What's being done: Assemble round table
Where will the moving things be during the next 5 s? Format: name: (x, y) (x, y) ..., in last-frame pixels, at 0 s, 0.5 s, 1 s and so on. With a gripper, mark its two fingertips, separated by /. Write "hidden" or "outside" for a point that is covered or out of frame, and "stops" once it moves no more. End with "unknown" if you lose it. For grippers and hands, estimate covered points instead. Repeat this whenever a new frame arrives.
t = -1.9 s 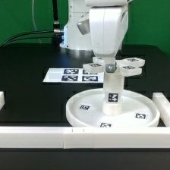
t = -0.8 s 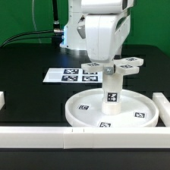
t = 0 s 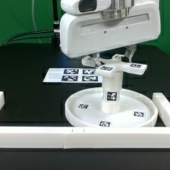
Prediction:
gripper: (104, 71)/(123, 66) (103, 70)/(125, 68) (106, 68)/(125, 69) (108, 67)/(123, 70) (113, 67)/(116, 70) (117, 66)/(115, 71) (115, 58)/(118, 63) (116, 56)/(138, 58) (112, 57)/(142, 56) (110, 58)/(142, 52) (112, 60)/(137, 52)

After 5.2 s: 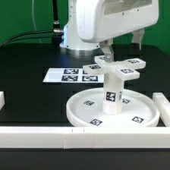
gripper: (114, 61)/(134, 53) (111, 65)/(121, 56) (110, 69)/(118, 59) (110, 74)/(117, 63) (110, 72)/(116, 65) (105, 72)/(118, 65) (104, 71)/(123, 67) (104, 70)/(125, 68) (106, 68)/(125, 70) (109, 68)/(121, 71) (114, 68)/(117, 72)

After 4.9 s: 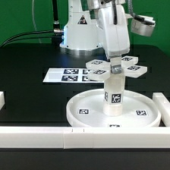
white cross-shaped table base: (115, 70) (115, 71) (115, 71) (115, 71) (115, 71) (115, 71) (115, 71) (115, 71) (115, 71) (115, 70) (110, 70)
white round tabletop: (114, 112) (113, 112) (113, 112) (113, 112) (113, 112) (113, 112) (113, 112) (113, 112) (113, 112) (113, 111) (109, 111)
white cylindrical table leg: (114, 95) (114, 95) (114, 95) (114, 95) (114, 95) (114, 95) (114, 95) (114, 95) (114, 95) (113, 94) (109, 94)
gripper: (113, 68)/(117, 72) (116, 58)/(122, 64) (115, 53)/(132, 57) (115, 56)/(146, 57) (109, 59)/(142, 55) (110, 62)/(137, 55) (115, 65)/(126, 57) (115, 67)/(116, 59) (117, 70)/(113, 61) (118, 73)/(115, 64) (112, 72)/(110, 66)

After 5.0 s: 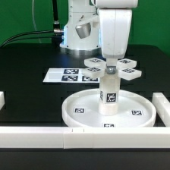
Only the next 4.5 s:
white cross-shaped table base: (110, 70) (108, 70) (108, 70) (110, 70) (114, 70) (114, 69) (114, 69) stops
white round tabletop: (109, 111) (107, 111) (106, 111) (109, 111) (114, 111) stops
white cylindrical table leg: (109, 94) (107, 94) (107, 94) (109, 95) (113, 95) (113, 93) (113, 94) (113, 94) stops
gripper: (112, 72)/(110, 66) (105, 72)/(111, 66) (100, 72)/(115, 67) (99, 70)/(120, 68) (103, 69)/(125, 69) (105, 67)/(124, 69) (110, 67)/(120, 71) (113, 66)/(117, 71) (118, 67)/(114, 72) (122, 43)/(118, 47)

